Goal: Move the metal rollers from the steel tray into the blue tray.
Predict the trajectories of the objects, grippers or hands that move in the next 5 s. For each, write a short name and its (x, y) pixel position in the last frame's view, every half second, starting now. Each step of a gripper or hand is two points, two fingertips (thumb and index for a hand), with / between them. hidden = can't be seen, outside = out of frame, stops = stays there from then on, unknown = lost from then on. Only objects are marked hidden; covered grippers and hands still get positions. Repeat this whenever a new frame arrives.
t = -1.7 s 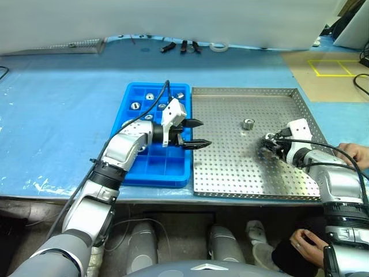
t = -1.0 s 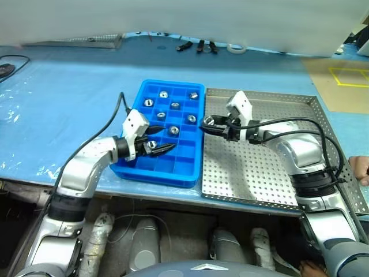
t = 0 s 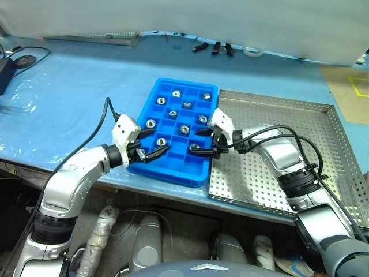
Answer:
metal roller: (194, 148) (188, 148) (183, 149) (184, 147) (184, 146) (184, 146) hidden hidden hidden hidden (244, 140)
left gripper: (156, 130)/(170, 146) (181, 122)/(190, 141) (187, 121)/(196, 140) (185, 119)/(193, 138) (178, 109)/(189, 125) (179, 96)/(190, 111) (179, 97)/(191, 111) (179, 98)/(191, 113) (181, 100)/(193, 114) (181, 101)/(192, 116) (181, 105)/(191, 121)
right gripper: (194, 133)/(189, 151) (232, 122)/(219, 136) (247, 124)/(232, 137) (248, 126)/(232, 138) (248, 128)/(232, 138) (247, 129)/(232, 139) (246, 130)/(230, 140) (246, 130)/(230, 140) (264, 119)/(245, 127) (259, 122)/(241, 129) (252, 126)/(235, 133)
hand on the left: outside (255, 136)/(243, 141) (213, 155)/(198, 157) (192, 148)/(175, 149) (177, 142)/(157, 145) (180, 144)/(159, 145) (175, 142)/(159, 144) (171, 132)/(159, 136) (208, 130)/(199, 134) (237, 128)/(227, 126) (255, 112)/(246, 113)

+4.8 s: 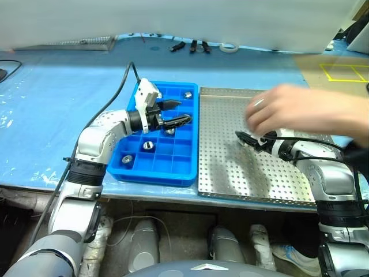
metal roller: (244, 140) (244, 140) (244, 139) (237, 135) (200, 125) (196, 140) (195, 150) (187, 147) (182, 147) stops
metal roller: hidden hidden hidden (255, 126) hidden hidden hidden (255, 126) (253, 126) (250, 125) (231, 123)
left gripper: (182, 103)/(191, 118) (180, 109)/(189, 125) (179, 115)/(187, 132) (173, 122)/(181, 141) (149, 137)/(159, 157) (145, 139)/(157, 159) (153, 133)/(164, 153) (182, 115)/(192, 134) (196, 108)/(205, 127) (195, 110)/(203, 130) (181, 119)/(189, 139)
right gripper: (253, 125)/(235, 132) (250, 128)/(236, 135) (248, 131)/(236, 137) (237, 129)/(229, 136) (199, 119)/(192, 130) (190, 130)/(185, 147) (198, 131)/(191, 150) (240, 105)/(222, 116) (254, 107)/(238, 115) (251, 116)/(241, 123) (231, 115)/(223, 124)

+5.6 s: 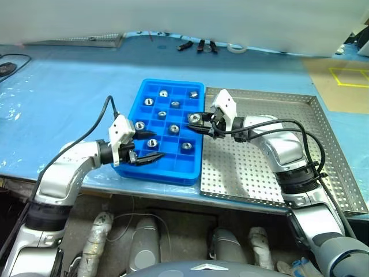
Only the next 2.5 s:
metal roller: (187, 147) hidden hidden (198, 147) (186, 146) (184, 146)
metal roller: (195, 119) (188, 134) (184, 150) (179, 160) (165, 162) (163, 162)
left gripper: (156, 134)/(165, 154) (149, 136)/(160, 156) (145, 133)/(157, 153) (152, 114)/(164, 133) (173, 104)/(185, 119) (178, 105)/(190, 120)
right gripper: (194, 113)/(186, 126) (187, 120)/(181, 135) (184, 125)/(179, 143) (198, 110)/(190, 128) (245, 110)/(227, 118) (254, 112)/(235, 118)

